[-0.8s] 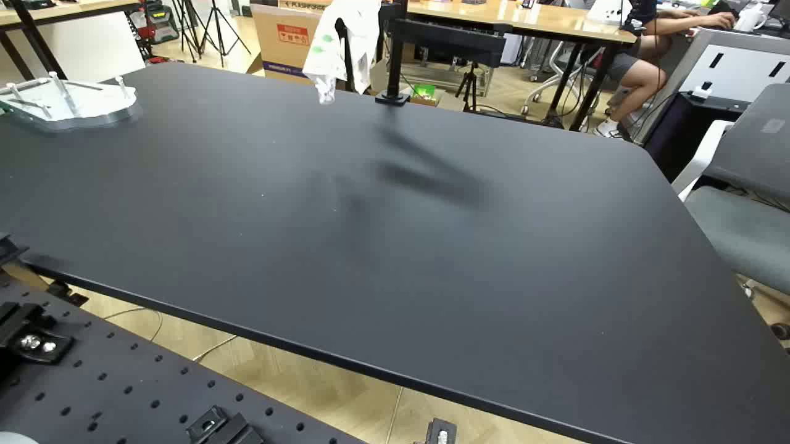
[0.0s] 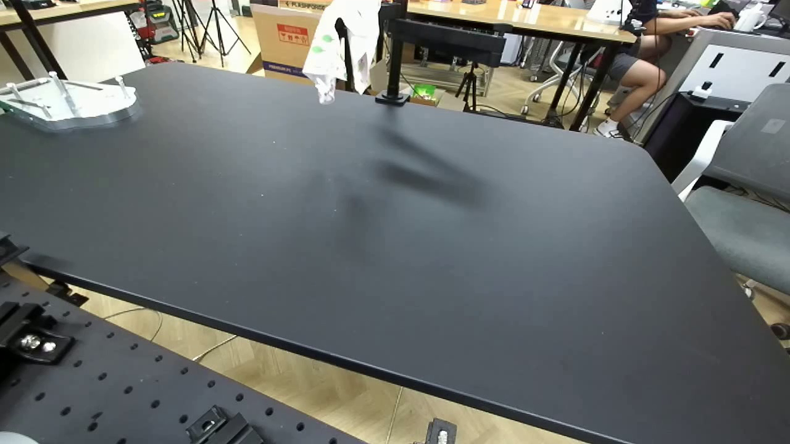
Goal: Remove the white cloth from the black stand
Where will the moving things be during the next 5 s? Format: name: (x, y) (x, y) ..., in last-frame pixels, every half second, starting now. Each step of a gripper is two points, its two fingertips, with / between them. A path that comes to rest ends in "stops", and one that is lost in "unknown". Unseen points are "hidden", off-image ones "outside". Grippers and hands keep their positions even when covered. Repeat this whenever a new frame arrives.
white patterned cloth: (342, 39) (342, 39) (342, 39) (342, 39) (342, 39) (342, 39) (342, 40) (342, 43) (346, 41) (343, 32) (317, 42)

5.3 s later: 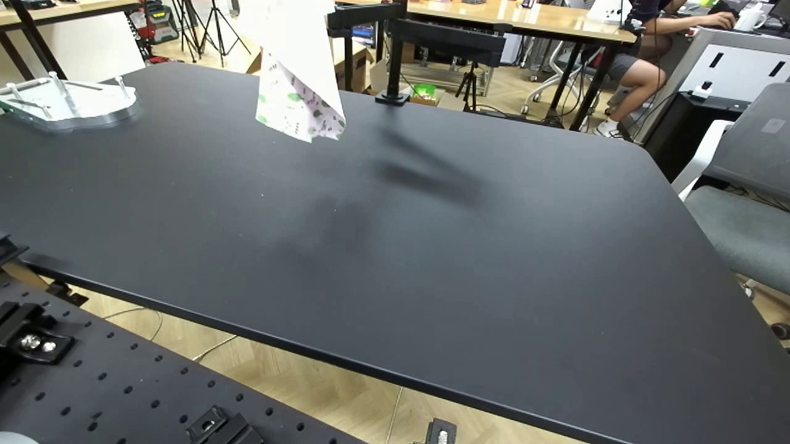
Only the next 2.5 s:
white patterned cloth: (296, 59) (301, 84) (329, 118) (359, 168) (369, 202) (369, 202)
black robot gripper: outside outside (349, 39)/(358, 43) (332, 44)/(360, 54) (317, 38)/(365, 53) (323, 12)/(374, 25)

